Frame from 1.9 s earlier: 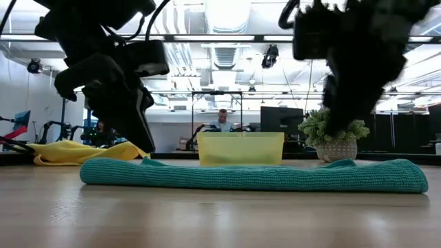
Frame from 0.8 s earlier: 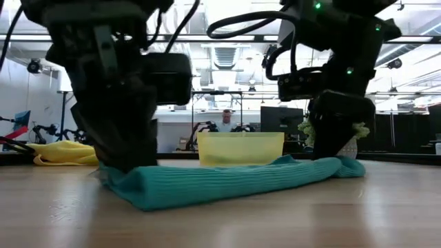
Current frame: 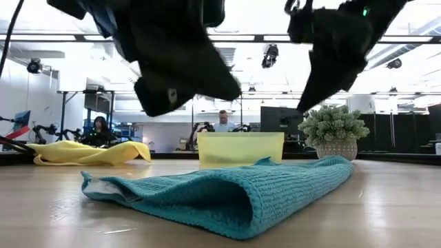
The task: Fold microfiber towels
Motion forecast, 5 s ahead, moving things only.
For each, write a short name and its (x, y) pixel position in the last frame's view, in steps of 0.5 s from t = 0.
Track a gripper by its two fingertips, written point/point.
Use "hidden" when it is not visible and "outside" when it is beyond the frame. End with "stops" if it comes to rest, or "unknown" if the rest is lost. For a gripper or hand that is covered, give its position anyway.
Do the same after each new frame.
teal microfiber towel: (238, 187) (238, 187) (238, 189) (264, 187) (289, 186) (310, 185) stops
robot's left gripper: (236, 102)/(236, 102) (252, 138)/(252, 138) (247, 164)/(247, 164) (226, 179)/(226, 179) (232, 103)/(232, 103) (137, 14)/(137, 14) (105, 53)/(105, 53) (164, 111)/(152, 113) (191, 143)/(131, 168) (213, 142)/(159, 162) (213, 145)/(155, 160)
robot's right gripper: (298, 110)/(298, 110) (254, 119)/(254, 119) (261, 189)/(261, 189) (356, 190)/(356, 190) (340, 80)/(340, 80) outside outside outside outside outside outside

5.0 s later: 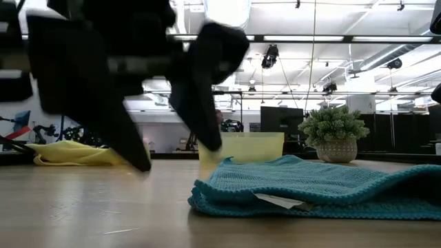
teal microfiber towel: (310, 185) (310, 185) (310, 185) (311, 187) (311, 187) (312, 188) (313, 189) (316, 178) (314, 127) (318, 136) (322, 153)
robot's left gripper: (214, 151)/(155, 167) (241, 195)/(189, 219) (219, 210)/(181, 230) (184, 244)/(182, 245) (184, 244)/(182, 245) (184, 244)/(182, 245) (183, 245)/(181, 246) (187, 229)/(186, 229) (184, 61)/(184, 61) (206, 48)/(206, 47) (227, 92)/(227, 92)
robot's right gripper: outside outside outside outside outside outside/(402, 173) outside/(437, 246) outside outside outside outside

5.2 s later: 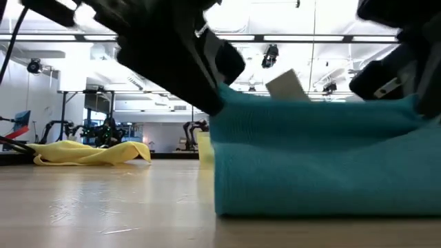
teal microfiber towel: (324, 158) (316, 161) (303, 162) (290, 161) (279, 162) (275, 164) (275, 166) stops
robot's left gripper: (220, 107)/(220, 107) (232, 128)/(232, 128) (230, 142)/(230, 142) (227, 147)/(227, 147) (227, 148)/(227, 148) (225, 142)/(227, 143) (242, 127)/(242, 124) (236, 146)/(236, 144) (247, 139)/(247, 138) (248, 178)/(248, 178) (245, 188)/(245, 188)
robot's right gripper: (420, 120)/(419, 120) (374, 128)/(374, 128) (341, 132)/(341, 132) (309, 129)/(309, 129) (308, 147)/(308, 147) (299, 138)/(301, 140) (295, 134)/(291, 140) (292, 141)/(290, 148) (314, 123)/(294, 131) (337, 162)/(307, 162) (342, 197)/(310, 180)

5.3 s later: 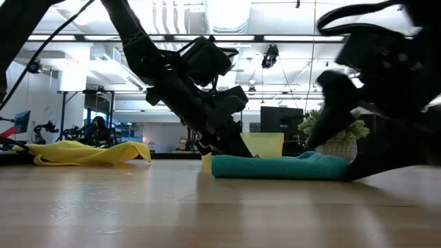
robot's left gripper: (245, 188)/(245, 188) (245, 188)/(245, 188) (245, 189)/(245, 189) (245, 189)/(245, 189) (236, 196)/(236, 196) stops
robot's right gripper: (342, 188)/(313, 157) (342, 191)/(315, 151) (337, 192)/(313, 157) (333, 182)/(319, 164) (358, 178)/(349, 170) (331, 139)/(328, 137) (343, 167)/(333, 164) (344, 173)/(322, 162) (345, 201)/(329, 189) (295, 167)/(284, 158) (276, 179)/(268, 172)

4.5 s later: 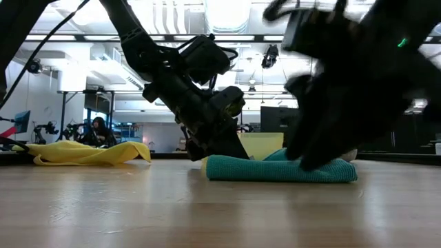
teal microfiber towel: (282, 166) (277, 166) (277, 166) (285, 166) (294, 165) (287, 157) (278, 146) (265, 137) (261, 135) (255, 136) (250, 141)
robot's left gripper: (237, 196)/(237, 196) (237, 196)/(237, 196) (237, 196)/(237, 196) (237, 196)/(237, 196) (237, 196)/(237, 196) (251, 140)/(251, 140) (245, 58)/(245, 55) (243, 97)/(240, 82) (230, 127)/(229, 123) (228, 119)/(228, 119) (224, 121)/(224, 121)
robot's right gripper: (295, 167)/(284, 158) (276, 179)/(268, 172) (294, 183)/(281, 175) (329, 198)/(313, 186) (313, 199)/(305, 191) (300, 180)/(300, 180) (276, 118)/(276, 118) (266, 111)/(266, 111) (262, 109)/(262, 109) (260, 107)/(260, 107) (243, 76)/(243, 82)

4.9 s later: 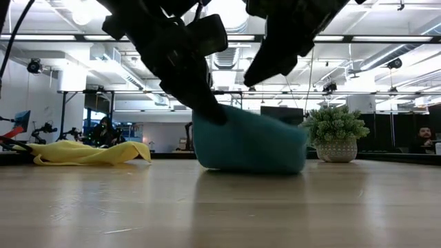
teal microfiber towel: (248, 141) (257, 139) (269, 130) (264, 132) (254, 98) (236, 57) (235, 85) (235, 113) (236, 122) (237, 127) (238, 134)
robot's left gripper: (224, 121)/(224, 121) (231, 117)/(231, 117) (247, 100)/(247, 100) (243, 104)/(243, 104) (224, 75)/(224, 75) (210, 18)/(210, 18) (211, 70)/(211, 70) (213, 95)/(213, 95) (221, 103)/(221, 103) (220, 100)/(220, 100) (216, 116)/(216, 116)
robot's right gripper: (245, 80)/(245, 84) (241, 74)/(241, 84) (269, 108)/(267, 108) (294, 123)/(292, 122) (279, 68)/(279, 68) (261, 26)/(261, 26) (258, 65)/(258, 65) (252, 95)/(252, 95) (255, 106)/(255, 106) (252, 115)/(252, 115) (257, 119)/(257, 119)

